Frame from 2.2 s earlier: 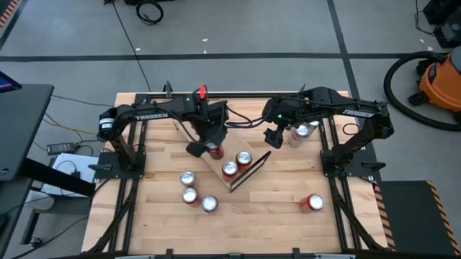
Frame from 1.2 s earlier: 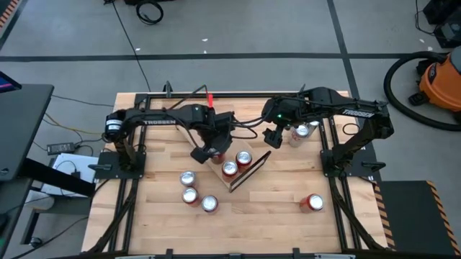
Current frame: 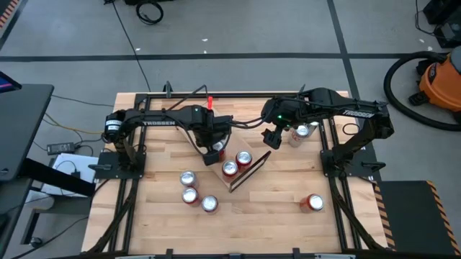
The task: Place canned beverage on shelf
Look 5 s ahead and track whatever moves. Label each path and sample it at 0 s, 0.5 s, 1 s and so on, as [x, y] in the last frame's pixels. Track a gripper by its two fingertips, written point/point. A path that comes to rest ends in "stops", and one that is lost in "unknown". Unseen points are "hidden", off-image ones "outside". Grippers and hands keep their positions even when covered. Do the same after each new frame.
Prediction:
robot's left gripper: [206, 143]/[212, 158] [209, 146]/[220, 158] [213, 143]/[226, 154] [215, 144]/[226, 155] [220, 143]/[221, 157] [225, 140]/[219, 154] [225, 139]/[219, 156] [219, 137]/[224, 154] [218, 139]/[230, 152] [219, 139]/[227, 151] [226, 138]/[219, 152]

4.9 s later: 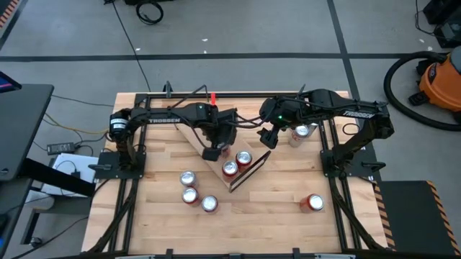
red soda can: [224, 148] [225, 146] [228, 146] [226, 147] [219, 151] [218, 157] stops
robot's left gripper: [225, 138]/[220, 153] [227, 138]/[218, 151] [228, 135]/[227, 150] [225, 136]/[225, 150] [216, 141]/[217, 155] [215, 150]/[216, 165] [218, 150]/[219, 165] [219, 151]/[220, 166] [217, 149]/[218, 167] [214, 148]/[215, 166] [200, 148]/[201, 167]

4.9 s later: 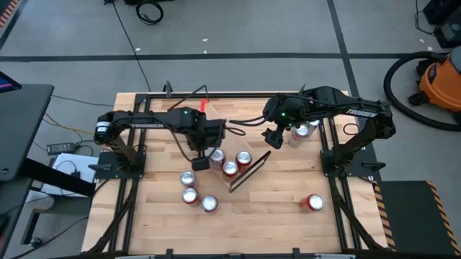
robot's left gripper: [204, 147]/[205, 165] [201, 172]/[198, 192] [213, 191]/[207, 213] [219, 192]/[213, 214] [216, 193]/[210, 214] [217, 196]/[211, 216] [218, 197]/[212, 215] [217, 195]/[213, 211] [217, 179]/[217, 194] [207, 152]/[208, 167] [204, 123]/[207, 137]

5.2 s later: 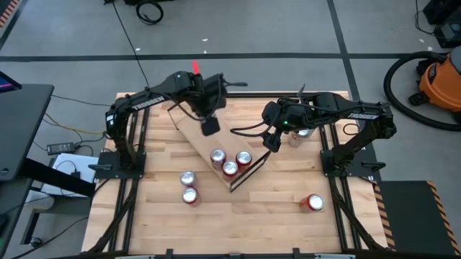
robot's left gripper: [211, 113]/[215, 127] [223, 123]/[229, 134] [229, 128]/[236, 139] [229, 136]/[236, 147] [230, 138]/[237, 150] [230, 137]/[237, 151] [232, 136]/[239, 150] [231, 124]/[237, 138] [219, 127]/[223, 143] [200, 144]/[203, 160] [189, 168]/[192, 184]

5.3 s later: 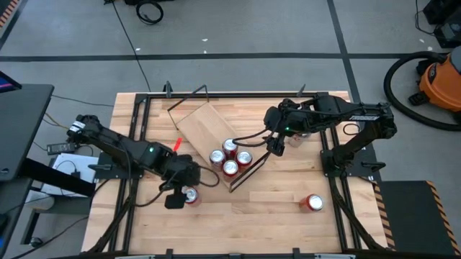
red soda can: [191, 196] [191, 196] [191, 196] hidden hidden hidden hidden hidden hidden hidden [200, 189]
robot's left gripper: [191, 181]/[188, 200] [196, 187]/[184, 202] [199, 191]/[185, 203] [201, 192]/[187, 205] [200, 191]/[186, 204] [200, 194]/[185, 204] [200, 194]/[185, 203] [199, 193]/[184, 202] [200, 193]/[185, 202] [202, 191]/[189, 202] [209, 180]/[200, 195]

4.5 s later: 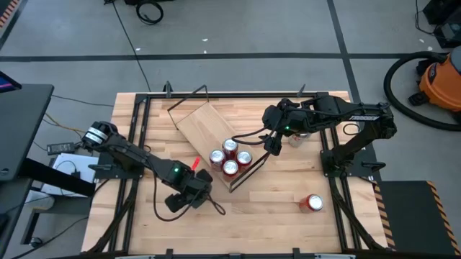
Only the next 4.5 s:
red soda can: hidden [200, 189] [205, 175] [200, 164] [198, 150] [201, 139] [202, 139] [203, 141] [205, 135] [208, 130]
robot's left gripper: [202, 191]/[189, 202] [209, 180]/[200, 195] [209, 165]/[204, 181] [202, 154]/[201, 170] [200, 145]/[201, 159] [202, 133]/[207, 146] [200, 133]/[206, 146] [204, 135]/[210, 147] [207, 129]/[213, 141] [212, 124]/[219, 135]

